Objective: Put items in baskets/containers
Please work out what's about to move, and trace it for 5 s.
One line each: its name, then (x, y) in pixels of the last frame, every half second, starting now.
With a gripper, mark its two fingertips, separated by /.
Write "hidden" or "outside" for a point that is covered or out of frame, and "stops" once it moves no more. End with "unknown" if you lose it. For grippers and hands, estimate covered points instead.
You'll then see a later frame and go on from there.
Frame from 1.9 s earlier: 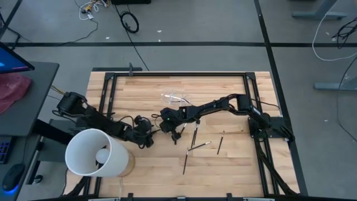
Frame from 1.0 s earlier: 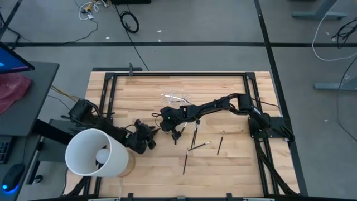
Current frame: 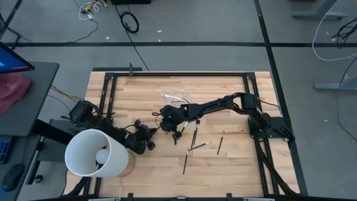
white table lamp: (99, 153) (99, 153) (99, 155) (98, 157) stops
thin black makeup brush: (163, 126) (163, 127) (163, 127) hidden hidden hidden hidden hidden (168, 94) stops
robot's left gripper: (154, 130)/(154, 131) (157, 132)/(157, 133) (157, 131)/(157, 132) (157, 132)/(158, 133) (157, 129)/(159, 134) (155, 127)/(157, 132) (151, 124)/(153, 127) (150, 124)/(153, 128) (150, 124)/(153, 128) (154, 122)/(156, 126) (164, 118)/(166, 122)
robot's right gripper: (162, 130)/(161, 127) (160, 132)/(158, 127) (161, 131)/(160, 128) (160, 130)/(160, 129) (170, 120)/(170, 119) (177, 92)/(177, 91) (175, 80)/(175, 80) (173, 85)/(173, 85) (173, 88)/(170, 87) (188, 81)/(187, 79) (202, 98)/(202, 96)

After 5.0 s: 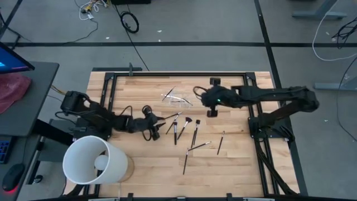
clear acrylic brush holder: (176, 99) (176, 99) (176, 99) (176, 99) (174, 96) (173, 93) stops
thin black makeup brush: (172, 116) (172, 116) (172, 116) (172, 115) (174, 118) (176, 122) (178, 123) (178, 122) (179, 122) (187, 115) (198, 98)
robot's left gripper: (164, 118)/(166, 123) (168, 114)/(169, 118) (170, 115)/(171, 118) (171, 118)/(172, 118) (174, 122)/(175, 122) (175, 123)/(175, 124) (176, 122)/(176, 123) (177, 122)/(177, 123) (176, 122)/(177, 123) (173, 119)/(173, 122) (170, 119)/(171, 122)
robot's right gripper: (202, 96)/(202, 94) (195, 112)/(195, 110) (185, 119)/(186, 113) (184, 124)/(183, 117) (180, 127)/(180, 121) (179, 124)/(178, 118) (182, 125)/(181, 118) (182, 124)/(181, 119) (182, 123)/(182, 123) (188, 119)/(188, 119) (198, 93)/(198, 92)

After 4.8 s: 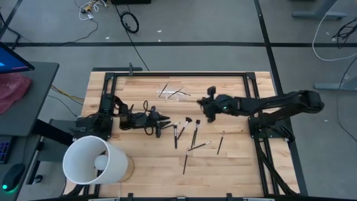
thin black makeup brush: (200, 102) (195, 92) (190, 91) (187, 92) (184, 93) stops
robot's left gripper: (170, 118)/(171, 122) (170, 119)/(171, 122) (171, 118)/(172, 121) (170, 118)/(171, 121) (171, 120)/(172, 123) (171, 124)/(172, 127) (170, 124)/(171, 128) (170, 124)/(171, 126) (171, 124)/(171, 125) (174, 126)/(174, 127) (174, 126)/(174, 127)
robot's right gripper: (197, 102)/(197, 101) (199, 86)/(199, 86) (194, 89)/(194, 89) (193, 89)/(191, 89) (194, 79)/(194, 77) (195, 100)/(195, 98) (189, 116)/(189, 114) (179, 125)/(179, 120) stops

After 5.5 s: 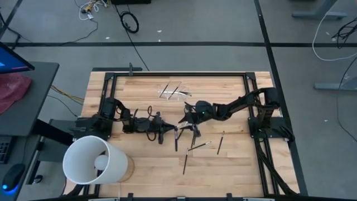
thin black makeup brush: (174, 127) (177, 127) (178, 127) (178, 127) (183, 119) (185, 116) (186, 116) (185, 116) (184, 115) (182, 112) (177, 94)
robot's left gripper: (174, 127)/(175, 127) (177, 128)/(177, 128) (176, 127)/(177, 128) (176, 126)/(177, 129) (177, 119)/(177, 123) (181, 116)/(181, 120) (183, 113)/(183, 117) (188, 112)/(188, 117) (186, 111)/(187, 115) (186, 113)/(186, 114) (179, 98)/(180, 98)
robot's right gripper: (180, 129)/(178, 123) (180, 128)/(179, 123) (180, 127)/(180, 126) (180, 127)/(180, 127) (185, 122)/(185, 122) (191, 114)/(191, 114) (193, 115)/(193, 114) (192, 114)/(192, 114) (189, 113)/(189, 113) (189, 111)/(188, 108) (199, 105)/(199, 100)

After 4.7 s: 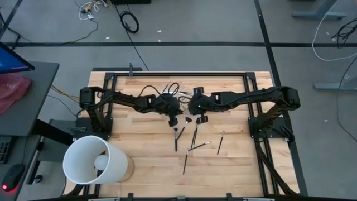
thin black makeup brush: (181, 111) (173, 83) (170, 84) (168, 88) stops
thin black makeup brush: (221, 143) (221, 143) (221, 143) (221, 143) (221, 143) (221, 143) (221, 143) (220, 142) (218, 140) (216, 138) (213, 136)
robot's left gripper: (182, 112)/(182, 113) (174, 83)/(174, 84) (171, 84)/(171, 85) (171, 83)/(171, 84) (169, 85)/(171, 88) (174, 87)/(176, 91) (177, 97)/(179, 102) (177, 101)/(179, 105) (179, 106)/(180, 110) (181, 115)/(182, 120) (199, 129)/(199, 134)
robot's right gripper: (192, 106)/(191, 102) (201, 106)/(201, 100) (198, 107)/(198, 103) (195, 113)/(195, 108) (194, 112)/(195, 108) (195, 123)/(195, 118) (209, 146)/(207, 142) (226, 141)/(223, 137) (222, 137)/(219, 134) (221, 137)/(221, 136) (211, 136)/(211, 136)

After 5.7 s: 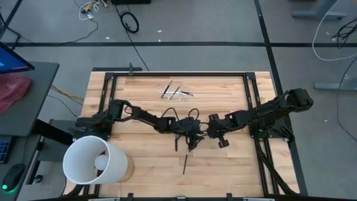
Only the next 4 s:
thin black makeup brush: (209, 134) (208, 132) (206, 130) (200, 123) (189, 111) (185, 107) stops
robot's left gripper: (203, 134)/(204, 138) (203, 134)/(203, 136) (202, 132)/(202, 133) (199, 123)/(199, 124) (182, 104)/(183, 105) (179, 107)/(179, 108) stops
robot's right gripper: (210, 134)/(210, 134) (209, 133)/(209, 133) (208, 133)/(208, 133) (207, 131)/(207, 128) (212, 119)/(212, 118) (205, 113)/(205, 112) (187, 114)/(187, 106) (186, 111)/(186, 107) (186, 108)/(186, 107)

